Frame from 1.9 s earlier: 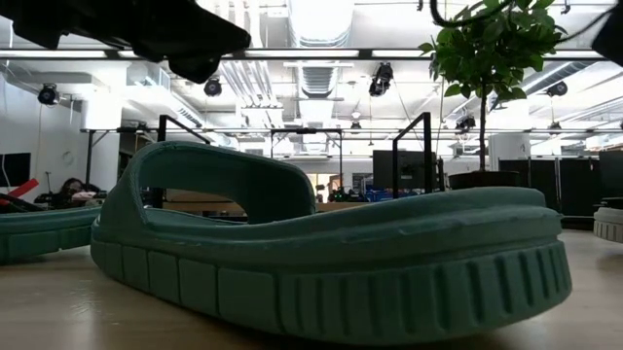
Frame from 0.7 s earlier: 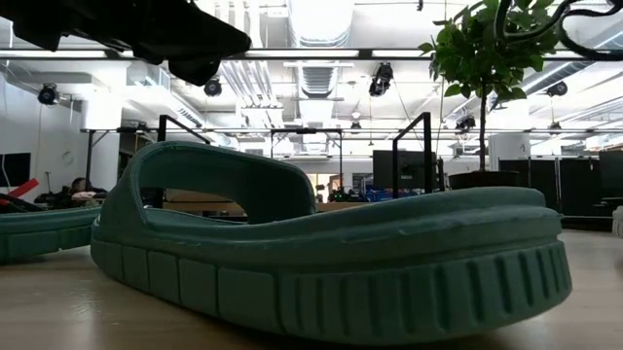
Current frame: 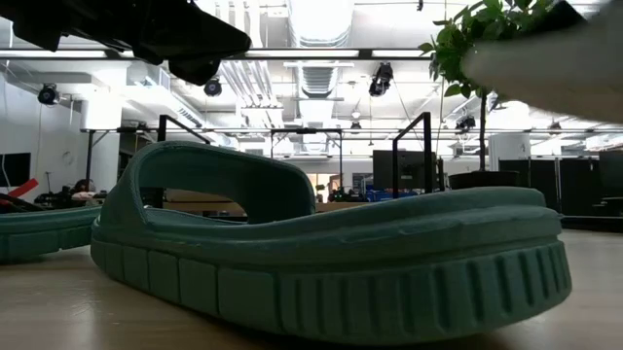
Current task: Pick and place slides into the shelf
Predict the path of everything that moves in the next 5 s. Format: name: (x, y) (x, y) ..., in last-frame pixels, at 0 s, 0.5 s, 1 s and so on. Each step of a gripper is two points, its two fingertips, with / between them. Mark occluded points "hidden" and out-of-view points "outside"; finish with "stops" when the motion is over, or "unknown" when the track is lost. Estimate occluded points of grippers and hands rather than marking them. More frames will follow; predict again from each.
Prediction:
white slide sandal: (569, 66) (408, 11) (395, 3) (387, 6) (380, 8) (373, 6) (369, 9) (366, 11) (365, 6) (344, 12) (320, 20)
robot's left gripper: (249, 37)/(248, 36) (253, 21)/(252, 20) (273, 2)/(272, 17) outside/(263, 21) outside/(285, 26) outside/(295, 27) (299, 3)/(299, 30) (302, 10)/(304, 33) (303, 12)/(304, 15) (299, 14)/(299, 16) (282, 31)/(283, 33)

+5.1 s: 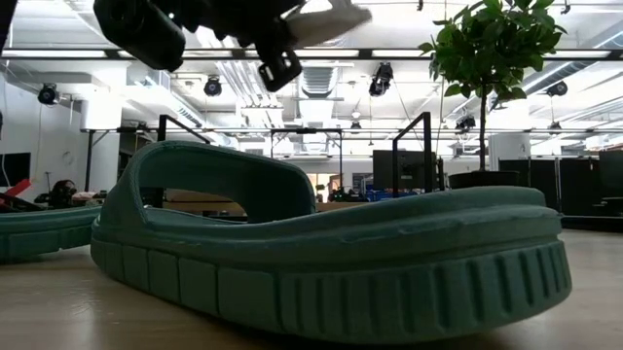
white slide sandal: (316, 21) (318, 35) (316, 44) (298, 32) (281, 48) (280, 84) (281, 116) (275, 147) (270, 162) hidden hidden
robot's left gripper: (284, 32)/(285, 34) (290, 61)/(291, 62) (309, 31)/(311, 32) outside (251, 40)/(252, 40) (262, 73)/(263, 73) (267, 108)/(268, 108) (275, 144)/(276, 145) (253, 157)/(254, 158) (246, 169)/(248, 174) (239, 182)/(242, 193)

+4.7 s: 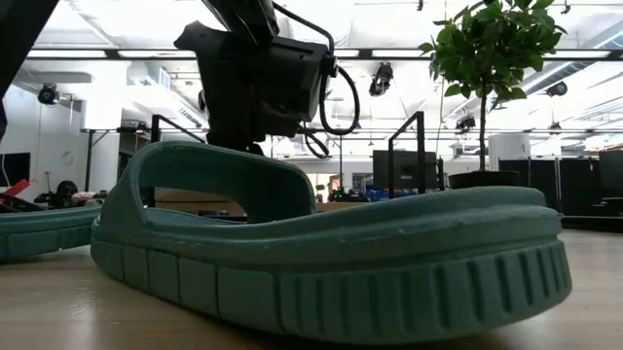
robot's left gripper: (243, 173)/(246, 182) (246, 182)/(249, 194) (240, 185)/(240, 197) (245, 171)/(242, 180) (274, 80)/(273, 79) outside outside outside outside stops
robot's right gripper: outside outside/(431, 0) (432, 2)/(433, 10) (432, 1)/(433, 10) (431, 3)/(432, 11) outside/(408, 3) outside (307, 74)/(307, 74) (300, 148)/(300, 148) (301, 185)/(301, 185) (291, 183)/(291, 183)

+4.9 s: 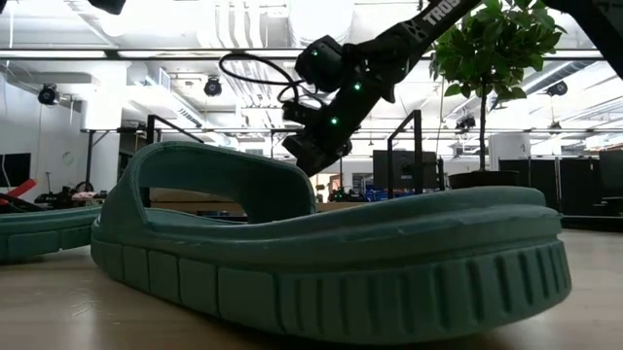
robot's left gripper: outside outside outside outside outside outside outside outside outside (202, 32)/(187, 4) (159, 60)/(146, 9)
robot's right gripper: (290, 183)/(290, 183) (284, 176)/(284, 176) (299, 173)/(299, 173) (300, 53)/(300, 53) outside outside outside outside stops

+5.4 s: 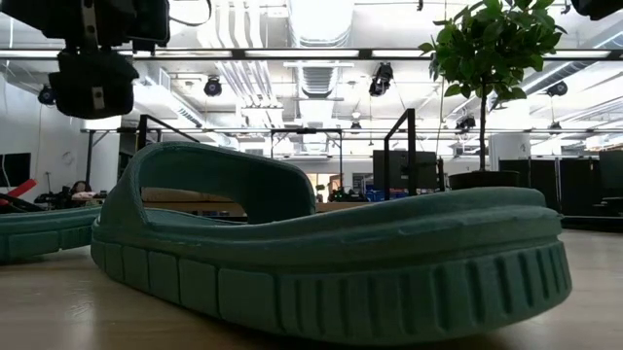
green slide sandal: (329, 247) (329, 247) (329, 247) (329, 247) (329, 247) (329, 247) (329, 247) (329, 246) (321, 238) (312, 227) (298, 222)
robot's left gripper: (139, 71)/(133, 18) (139, 124)/(143, 79) (144, 92)/(142, 51) (145, 74)/(148, 48) (143, 84)/(145, 60) (140, 88)/(141, 64) (137, 86)/(136, 60) (135, 88)/(132, 63) (135, 91)/(132, 66) (135, 96)/(134, 72) (137, 105)/(135, 83)
robot's right gripper: outside outside outside outside (349, 0)/outside (321, 92)/(307, 82) (294, 138)/(283, 128) (293, 158)/(282, 148) (274, 173)/(267, 161) (252, 205)/(247, 195) (260, 178)/(260, 177)

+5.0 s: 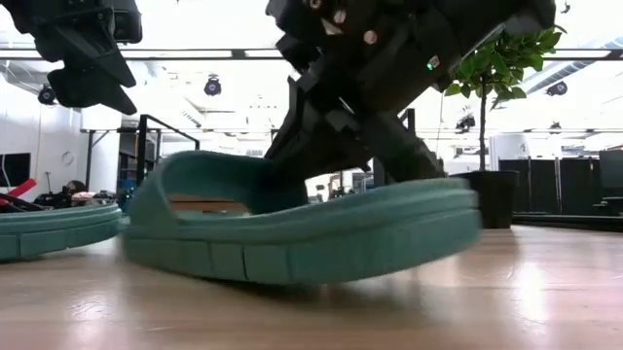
green slide sandal: (298, 222) (304, 87) (311, 78) (327, 102) (342, 126) (357, 150) (358, 151) (360, 165) (362, 173) (365, 179) (368, 184)
robot's left gripper: (137, 105)/(135, 83) (135, 90)/(133, 65) stops
robot's right gripper: (260, 178)/(260, 177) (291, 80)/(291, 80) (327, 63)/(327, 62) (345, 101)/(346, 101) (358, 123)/(358, 123) (362, 135)/(362, 135) (363, 137)/(363, 136) (363, 140)/(365, 134) (360, 143)/(363, 137) (349, 142)/(348, 138) (374, 141)/(372, 133)

